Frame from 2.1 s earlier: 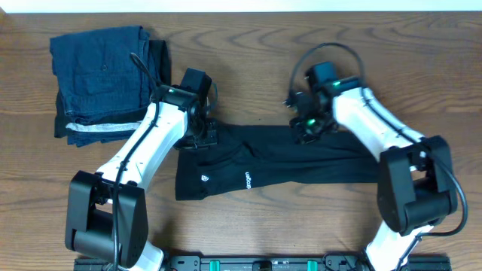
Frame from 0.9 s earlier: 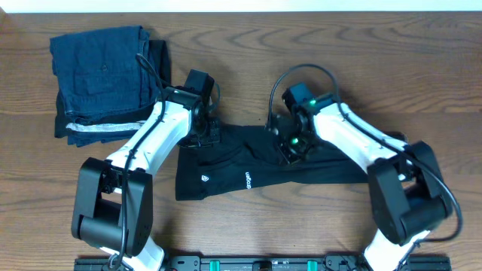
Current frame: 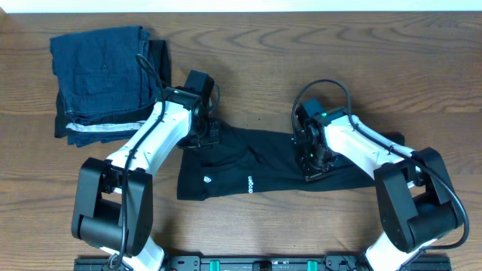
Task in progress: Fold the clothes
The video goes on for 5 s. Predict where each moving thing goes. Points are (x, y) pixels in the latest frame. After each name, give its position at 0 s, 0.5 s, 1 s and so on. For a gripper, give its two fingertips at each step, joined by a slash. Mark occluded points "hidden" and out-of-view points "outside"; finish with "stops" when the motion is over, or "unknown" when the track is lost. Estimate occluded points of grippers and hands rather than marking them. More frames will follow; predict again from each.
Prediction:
robot's left gripper: (208, 143)/(209, 143) (207, 144)/(208, 144) (206, 148)/(207, 148) (206, 155)/(206, 155) stops
robot's right gripper: (313, 176)/(313, 176) (317, 167)/(318, 167) (340, 152)/(340, 152) (343, 177)/(343, 177) (347, 179)/(347, 179) (363, 144)/(363, 144) (380, 157)/(380, 157) (384, 158)/(391, 163) (382, 159)/(389, 169) (385, 162)/(385, 162) (389, 171)/(390, 172)

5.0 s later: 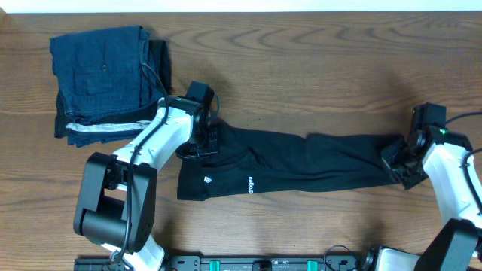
robot's left gripper: (206, 155)/(207, 155) (206, 155)/(207, 155) (206, 155)/(207, 155) (206, 155)/(207, 155) (201, 157)/(210, 156) (194, 139)/(212, 137) (178, 145)/(197, 141) (183, 143)/(196, 140) (199, 153)/(200, 152) (202, 158)/(203, 158) (201, 147)/(202, 147)
robot's right gripper: (389, 171)/(390, 172) (388, 182)/(388, 182) (380, 167)/(380, 167) (377, 176)/(377, 177) (389, 137)/(409, 146) (396, 146)/(413, 153) (397, 152)/(415, 158) (358, 141)/(366, 143) (326, 148)/(328, 148) (322, 155)/(322, 155) (314, 132)/(314, 132)

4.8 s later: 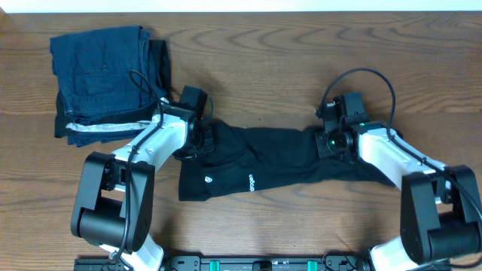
black garment with white logo: (288, 158) (283, 147) (279, 139) stops
robot's left gripper: (202, 152)/(202, 151) (200, 135)/(201, 135) (189, 123)/(190, 123) (178, 122)/(180, 121) (182, 140)/(184, 139) (186, 159)/(188, 158) (177, 153)/(179, 153) (167, 155)/(178, 153) (158, 127)/(184, 120) (153, 130)/(189, 121) (153, 130)/(189, 121)
robot's right gripper: (319, 144)/(319, 144) (313, 127)/(313, 127) (307, 125)/(315, 124) (312, 118)/(344, 115) (358, 133)/(358, 133) (356, 147)/(356, 147) (364, 149)/(369, 150) (361, 140)/(382, 144) (382, 134)/(409, 140) (383, 134)/(407, 140) (383, 138)/(398, 141)

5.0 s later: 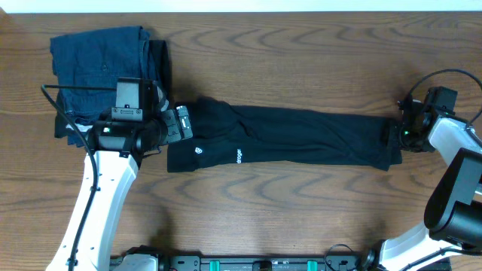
black garment with white logo: (280, 136) (292, 137) (300, 136) (290, 134) (272, 134) (265, 135) stops
robot's right gripper: (383, 138)/(398, 141) (393, 139)/(393, 139) (416, 130)/(416, 130) (377, 113)/(377, 113) (319, 107)/(319, 107) (297, 115)/(297, 115) (270, 125)/(287, 121) (270, 125)/(290, 120) (288, 126)/(288, 126) (284, 141)/(285, 141) (266, 147)/(275, 144)

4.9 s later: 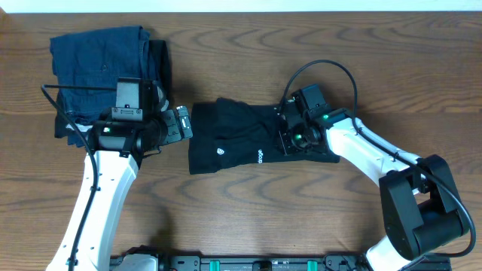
black garment with white logo: (263, 135) (263, 135) (263, 135) (263, 135) (263, 135) (272, 136) (296, 133) (300, 133) (286, 138) (276, 140) (273, 139)
robot's right gripper: (272, 146)/(281, 143) (269, 118)/(277, 116) (340, 112)/(349, 117) (339, 123)/(354, 128) (325, 138)/(338, 140) (336, 140)/(336, 140) (377, 117)/(377, 117) (331, 100)/(331, 100) (288, 126)/(288, 126) (265, 142)/(266, 141) (250, 141)/(264, 135)

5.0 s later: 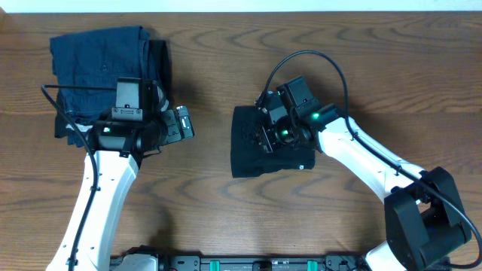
robot's left gripper: (153, 130)/(189, 121) (153, 130)/(189, 121) (153, 130)/(189, 121) (153, 130)/(189, 121) (153, 130)/(189, 121) (153, 107)/(189, 98) (236, 105)/(237, 105) (267, 112)/(268, 113) (266, 114)/(267, 114) (281, 97)/(282, 97) (309, 146)/(309, 147)
robot's right gripper: (250, 141)/(264, 135) (264, 131)/(277, 126) (273, 143)/(273, 143) (272, 164)/(272, 164) (284, 125)/(285, 125) (352, 105)/(366, 120) (371, 111)/(394, 131) (373, 112)/(398, 132) stops

